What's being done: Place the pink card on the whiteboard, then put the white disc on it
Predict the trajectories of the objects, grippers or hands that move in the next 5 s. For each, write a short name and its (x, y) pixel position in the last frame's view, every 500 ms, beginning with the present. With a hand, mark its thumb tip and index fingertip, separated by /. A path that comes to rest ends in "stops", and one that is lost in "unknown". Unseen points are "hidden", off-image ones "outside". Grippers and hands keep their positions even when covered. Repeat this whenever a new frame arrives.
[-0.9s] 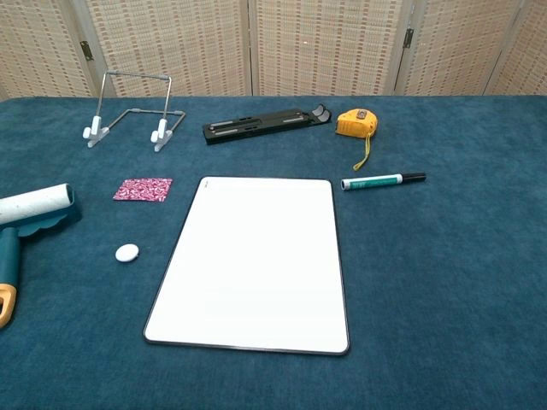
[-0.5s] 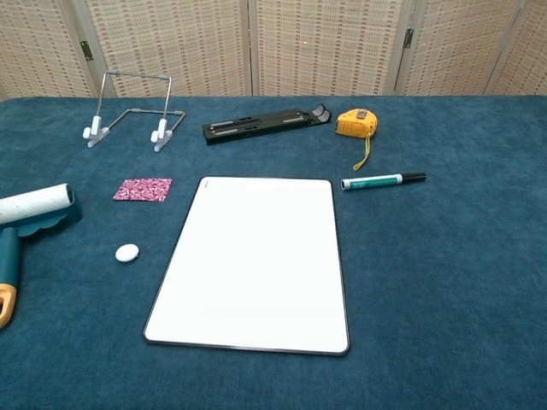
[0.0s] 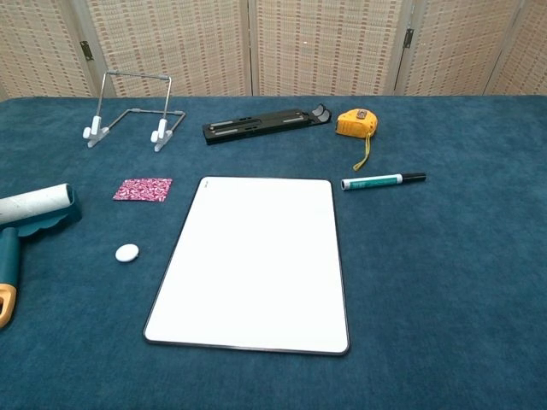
pink patterned card: (143, 190) (143, 190) (143, 190) (143, 190) (143, 190) (143, 190) (142, 190) (143, 188) (170, 183) (220, 195) (238, 235)
robot hand: outside (34, 155)/(72, 67) (100, 177)/(131, 119) (134, 188)/(154, 156) (140, 196)/(155, 170) (142, 201)/(156, 174) (144, 203)/(156, 177) (146, 201)/(157, 178) (171, 197)/(185, 172) (218, 213)/(241, 184) (226, 238)/(264, 190)

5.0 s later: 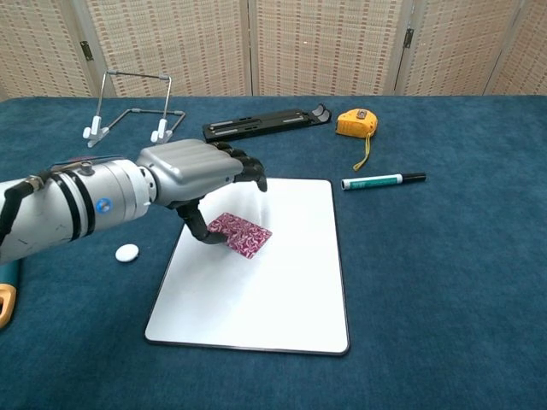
white disc: (127, 253) (127, 253) (127, 253) (127, 253) (127, 253) (129, 252) (146, 235) (198, 218) (232, 221) (242, 230) (244, 231)
robot hand: (226, 238)/(264, 190) (171, 231)/(195, 200) (138, 250)/(162, 221) (120, 262)/(142, 235) (124, 263)/(139, 241) (125, 262)/(138, 243) (141, 246)/(154, 227) (194, 229)/(206, 209) (229, 232)/(239, 213) (236, 235)/(266, 195) (149, 182)/(174, 126)

